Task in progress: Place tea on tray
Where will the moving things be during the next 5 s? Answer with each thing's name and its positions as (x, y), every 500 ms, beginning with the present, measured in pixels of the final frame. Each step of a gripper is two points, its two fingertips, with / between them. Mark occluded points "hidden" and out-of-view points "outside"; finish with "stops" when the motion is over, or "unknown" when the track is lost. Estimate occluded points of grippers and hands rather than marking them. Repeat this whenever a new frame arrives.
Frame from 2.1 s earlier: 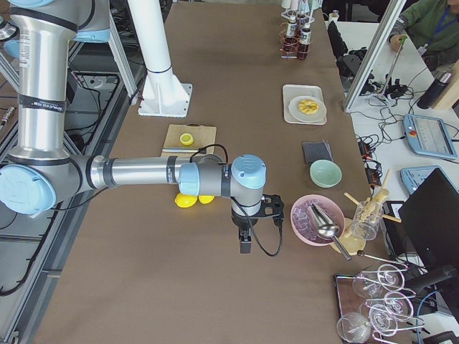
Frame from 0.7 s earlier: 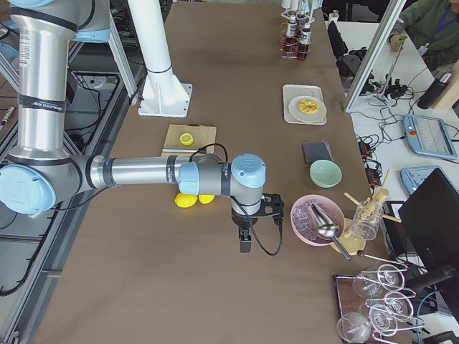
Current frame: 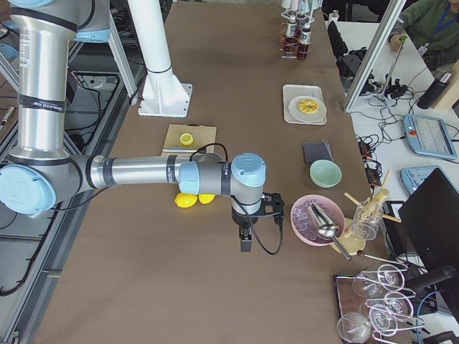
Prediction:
robot's left gripper: outside outside outside outside outside outside outside/(279, 5) (289, 3)/(287, 10) (291, 17)/(289, 24) (290, 18)/(289, 24) (293, 12)/(291, 19)

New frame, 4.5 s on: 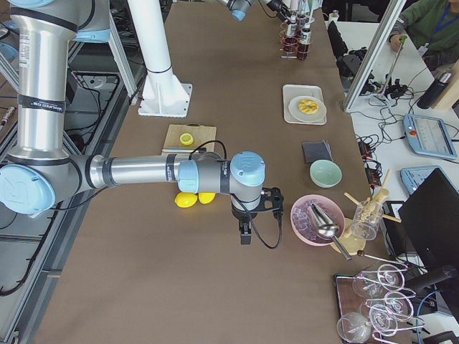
dark tea bottle with white cap: (290, 35) (290, 35) (290, 35) (290, 35) (290, 33) (290, 31) (289, 25) (287, 17) (284, 8) (275, 24) (262, 54)
robot's left gripper: (290, 18)/(289, 25) (292, 13)/(291, 20) (293, 14)/(292, 21) (293, 15)/(292, 21) (294, 17)/(293, 21) (294, 17)/(293, 20) (296, 8)/(296, 11) outside outside outside (270, 41)/(266, 44)

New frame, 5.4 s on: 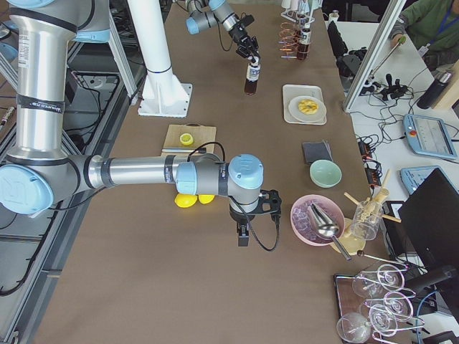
dark tea bottle with white cap: (252, 76) (249, 82) (245, 87) (246, 86) (247, 86) (247, 86) (247, 86) (247, 86) (247, 86) hidden hidden
robot's left gripper: (258, 60)/(254, 63) (250, 69)/(246, 72) (249, 70)/(246, 73) (250, 70)/(247, 73) (251, 69)/(247, 72) (253, 65)/(243, 72) (253, 55)/(242, 62) (267, 44)/(258, 49) (273, 14)/(267, 17) outside/(266, 1) outside
robot's right gripper: (241, 216)/(242, 242) (241, 216)/(242, 241) (241, 216)/(242, 241) (241, 216)/(242, 241) (241, 216)/(242, 241) (241, 216)/(242, 241) (241, 216)/(242, 241) (241, 216)/(243, 241) (253, 198)/(259, 222) (273, 149)/(284, 167) (265, 90)/(277, 105)

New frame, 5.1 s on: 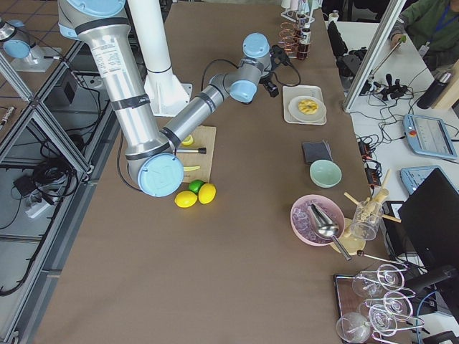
robot's right gripper: (260, 81)/(273, 96) (245, 68)/(257, 81) (241, 67)/(253, 79) (237, 63)/(249, 74) (236, 62)/(247, 73) (241, 64)/(251, 74) (242, 64)/(251, 73) (245, 66)/(253, 74) (245, 67)/(253, 75) stops

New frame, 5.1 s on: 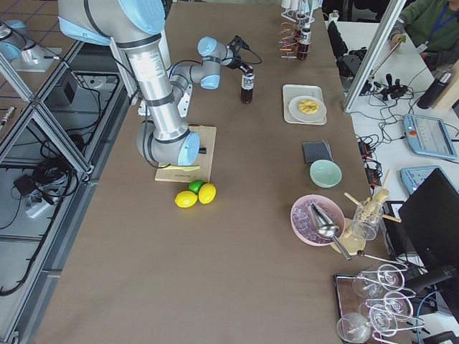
dark tea bottle with white cap: (247, 85) (259, 75) (271, 65) (284, 67) (297, 71) (303, 73) (302, 75) stops
robot's right gripper: (248, 68)/(252, 71) (252, 59)/(256, 62) (271, 46)/(274, 50) (298, 42)/(301, 46) (307, 51)/(310, 55) (308, 55)/(311, 59) (307, 58)/(310, 61) (307, 59)/(309, 62) (305, 56)/(310, 64) (307, 48)/(314, 58) (307, 42)/(315, 54)

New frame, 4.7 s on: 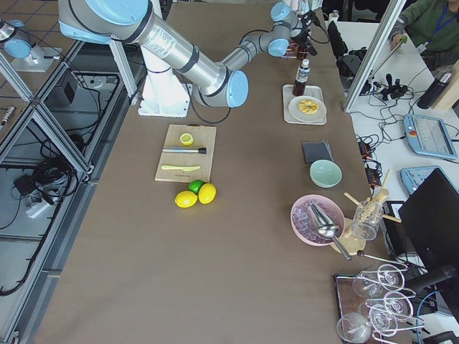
robot's right gripper: (308, 43)/(315, 54) (307, 52)/(314, 65) (304, 113)/(308, 130) (272, 201)/(275, 221) (244, 246)/(248, 271) (242, 242)/(245, 268) (238, 235)/(240, 262) stops

